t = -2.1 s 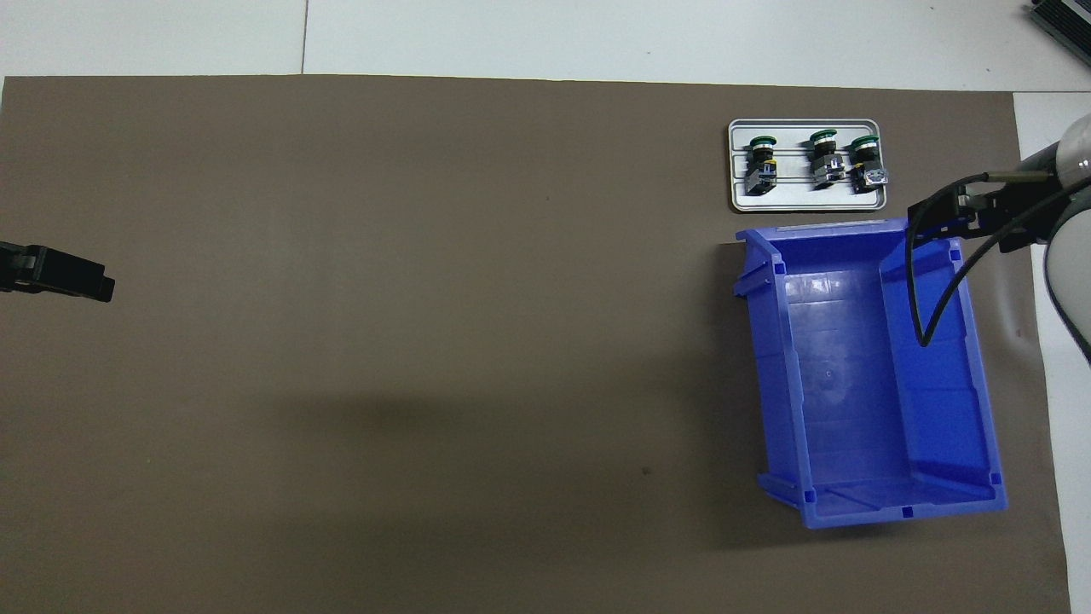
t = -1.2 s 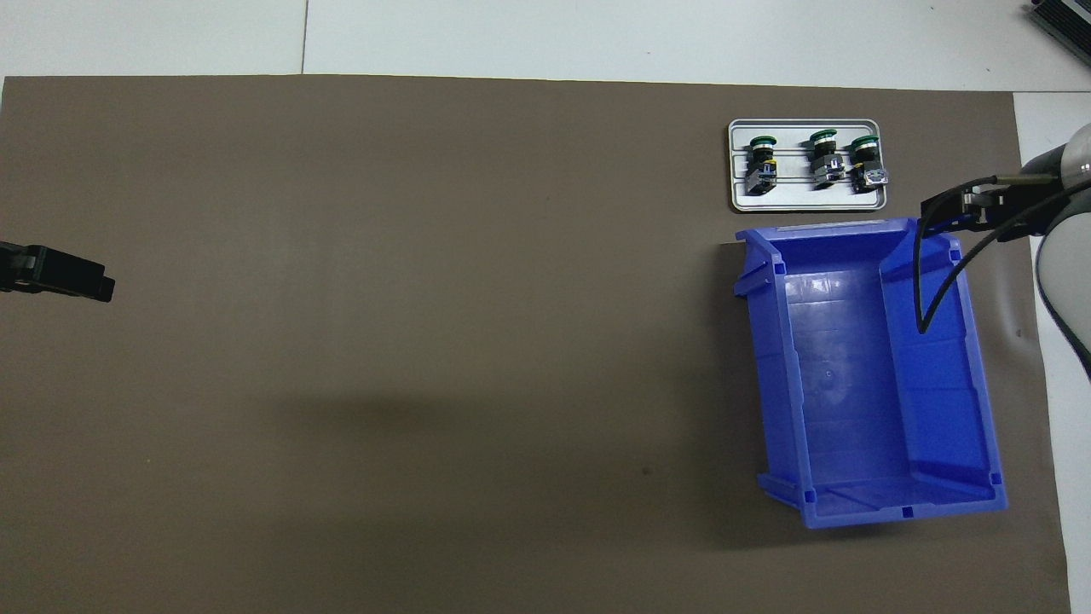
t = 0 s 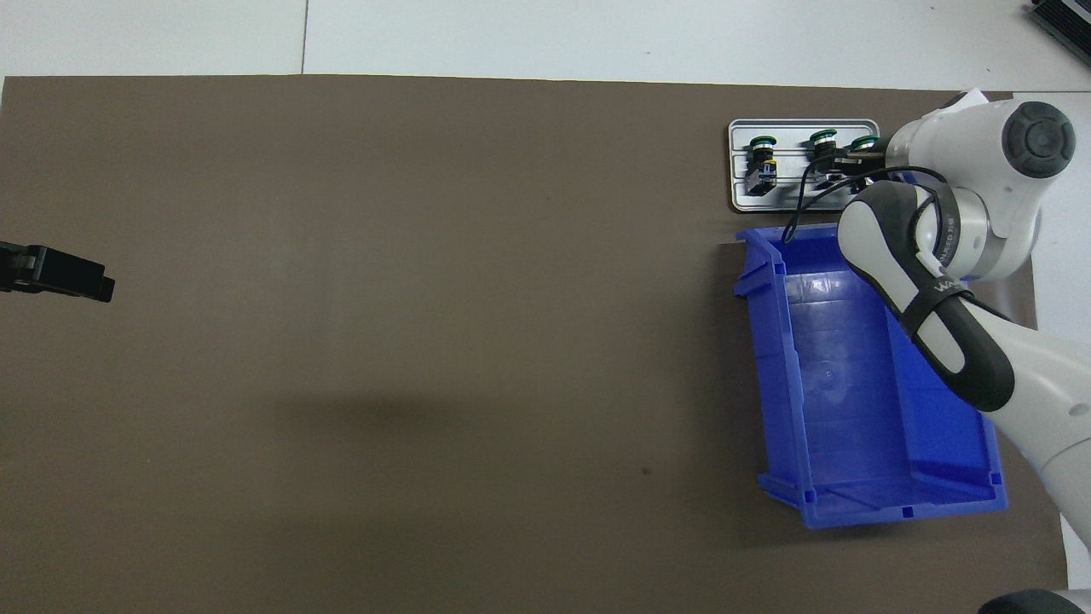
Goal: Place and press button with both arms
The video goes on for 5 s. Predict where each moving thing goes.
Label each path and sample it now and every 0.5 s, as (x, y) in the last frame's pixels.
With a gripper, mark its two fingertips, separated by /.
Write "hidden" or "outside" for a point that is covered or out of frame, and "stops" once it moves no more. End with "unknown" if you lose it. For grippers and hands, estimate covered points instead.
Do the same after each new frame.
green-capped push button: (825, 159) (825, 159) (825, 159) (828, 157) (827, 150) (787, 139) (740, 136) hidden hidden hidden hidden
robot's left gripper: (98, 288)/(4, 280) (99, 288)/(4, 280) (98, 288)/(3, 280) (98, 288)/(3, 280) (98, 288)/(3, 280) (98, 288)/(3, 280) (98, 288)/(3, 280) (98, 288)/(3, 280) (98, 288)/(3, 280) (99, 288)/(3, 280) (104, 265)/(8, 252)
robot's right gripper: (871, 168)/(827, 165) (855, 160)/(812, 158) (849, 163)/(815, 163) (838, 171)/(818, 171) (846, 160)/(824, 160) (755, 162)/(731, 157) (617, 193)/(596, 178) (533, 249)/(520, 230) (515, 269)/(508, 249) (475, 293)/(467, 272) (459, 309)/(452, 288)

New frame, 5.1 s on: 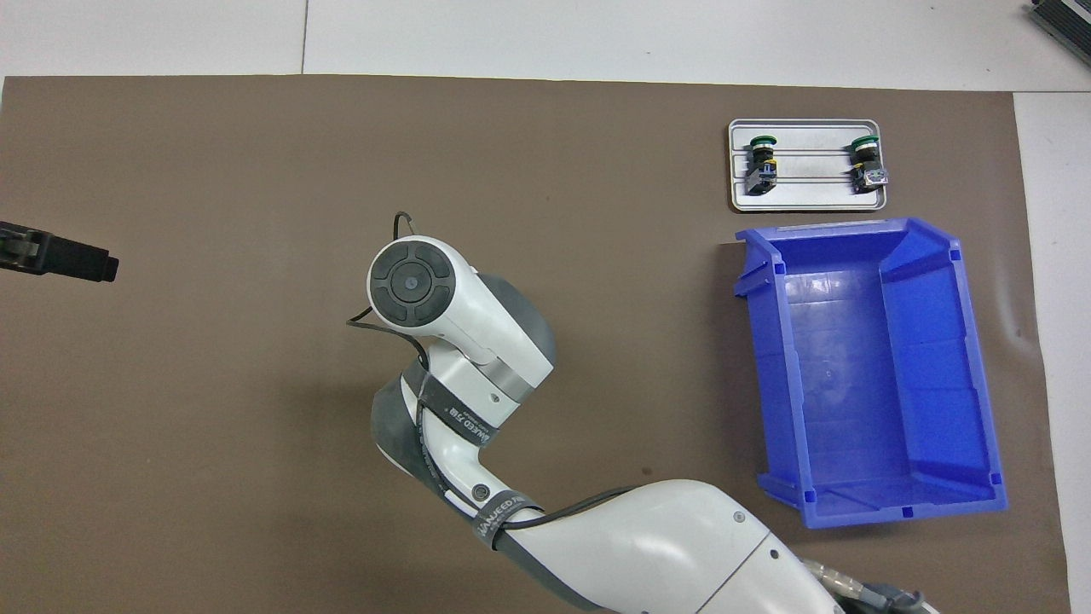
robot's left gripper: (102, 266)/(8, 250) (111, 275)/(24, 241) (163, 282)/(100, 220) (306, 268)/(265, 201) (417, 274)/(386, 216) (475, 289)/(448, 237) (495, 300)/(469, 249) (495, 302)/(468, 259) (500, 297)/(460, 264) (493, 291)/(461, 276) (483, 282)/(466, 271)
robot's right gripper: (460, 308)/(453, 287) (472, 313)/(458, 266) (523, 283)/(505, 239) (685, 218)/(649, 176) (833, 211)/(776, 179) (961, 281)/(893, 266) (984, 321)/(917, 309) (1007, 311)/(921, 298) stops

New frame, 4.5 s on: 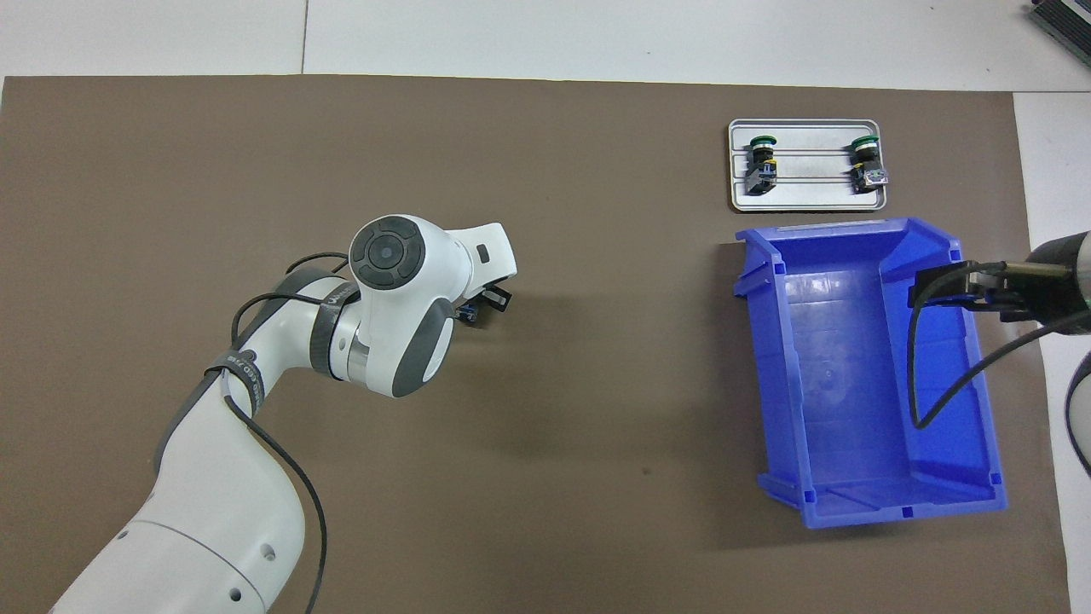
green-capped push button: (476, 305) hidden hidden (484, 252) (457, 252) (432, 259) (422, 272) (417, 286) stops
robot's left gripper: (493, 291)/(461, 276) (483, 282)/(466, 272) (469, 260)/(454, 245) (494, 252)/(482, 235) (468, 256)/(457, 238) (438, 267)/(427, 248) (434, 294)/(423, 275) (432, 306)/(407, 265) (418, 313)/(387, 261) (372, 321)/(348, 265) (344, 311)/(327, 257)

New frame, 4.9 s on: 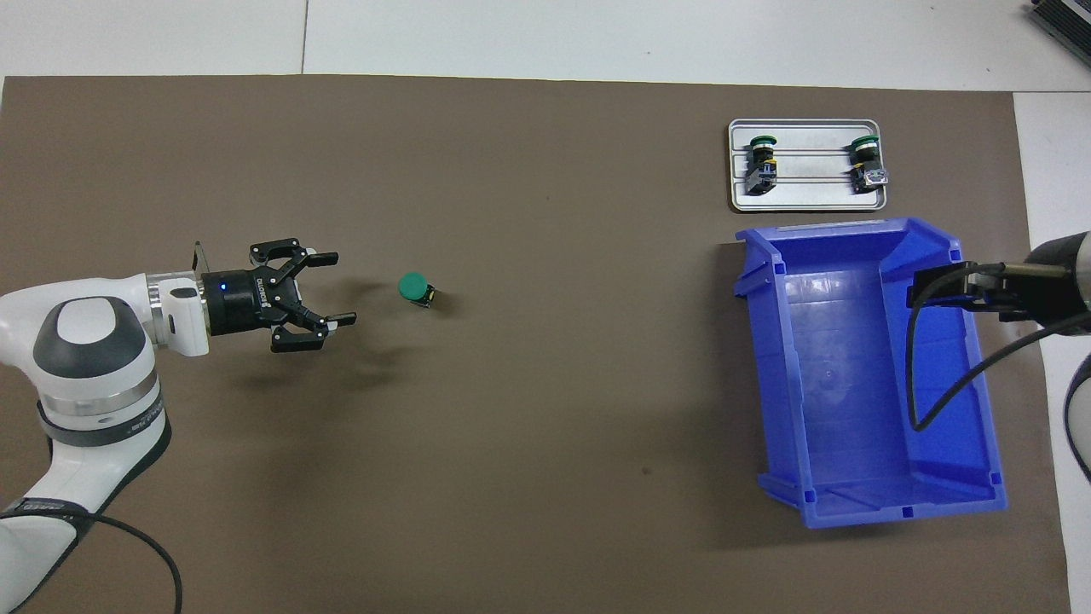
robot's left gripper: (351, 312)/(333, 257) (328, 296)/(304, 250) (354, 263)/(342, 252) (368, 270)/(367, 270) (414, 281)/(413, 281) (410, 278)/(410, 278) (376, 278)/(357, 269) (323, 284)/(257, 261) (235, 269)/(157, 255) (121, 256)/(29, 249) (104, 253)/(9, 247)
robot's right gripper: (1002, 310)/(913, 298) (990, 312)/(901, 302) (1005, 334)/(912, 327) (1008, 332)/(916, 332) (1016, 334)/(922, 334) (1026, 332)/(935, 331) (1027, 332)/(936, 330) (1019, 333)/(925, 329) (909, 326)/(820, 320) (678, 312)/(603, 297) (506, 295)/(455, 285)

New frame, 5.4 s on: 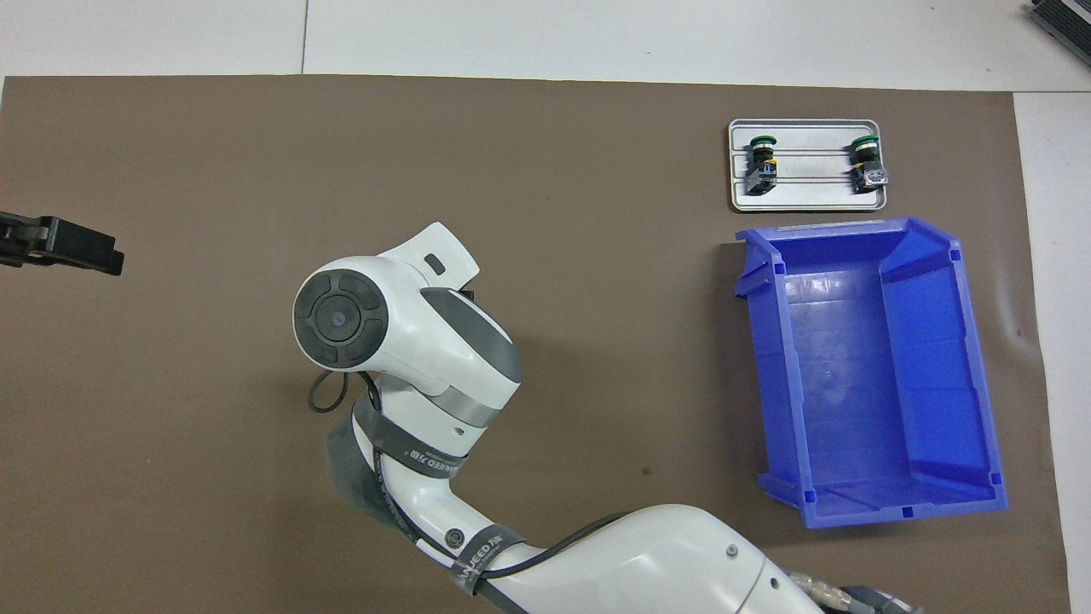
green-capped push button: hidden hidden hidden hidden hidden hidden hidden hidden hidden (825, 130) (856, 217)
robot's right gripper: (451, 292)/(401, 289) (448, 271)/(391, 277) (447, 274)/(391, 283) (438, 295)/(388, 304) (440, 291)/(392, 296) (431, 293)/(399, 296) (426, 293)/(402, 296) (464, 260)/(440, 261) (616, 169)/(587, 169) (850, 143)/(815, 142) (914, 225)/(882, 222)

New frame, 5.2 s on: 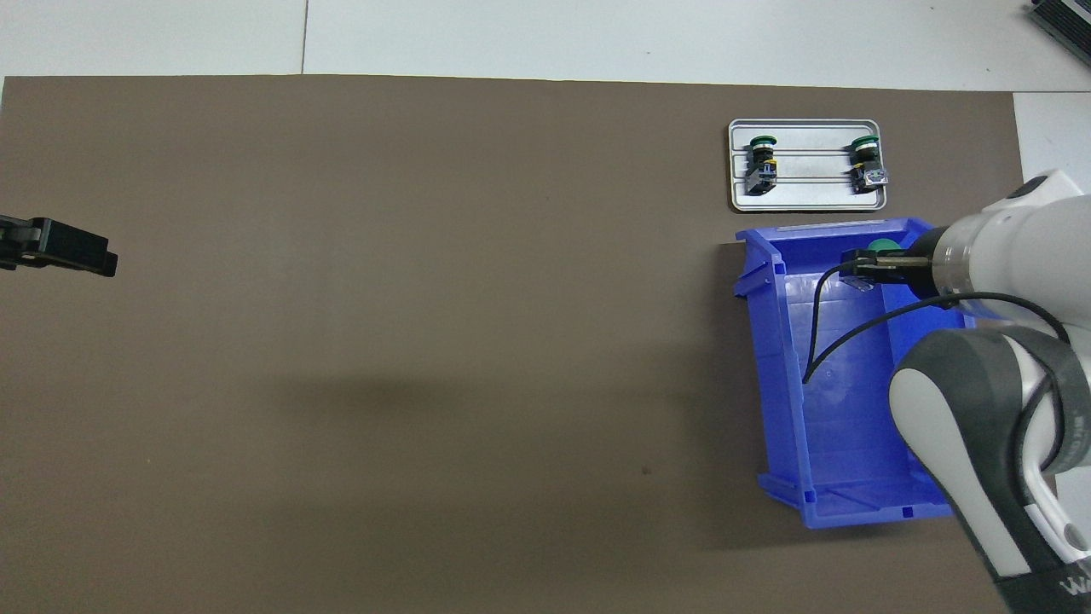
green-capped push button: (873, 263) (869, 270) (855, 276) (848, 286) (841, 293) (835, 301) stops
robot's right gripper: (888, 269)/(858, 266) (885, 284)/(859, 276) (867, 292)/(843, 281) (861, 290)/(835, 289) (855, 293)/(831, 295) (849, 301)/(822, 304) (865, 298)/(811, 304) (921, 278)/(855, 283) (1002, 271)/(923, 275) (1032, 253)/(950, 256) (1024, 257)/(938, 256)

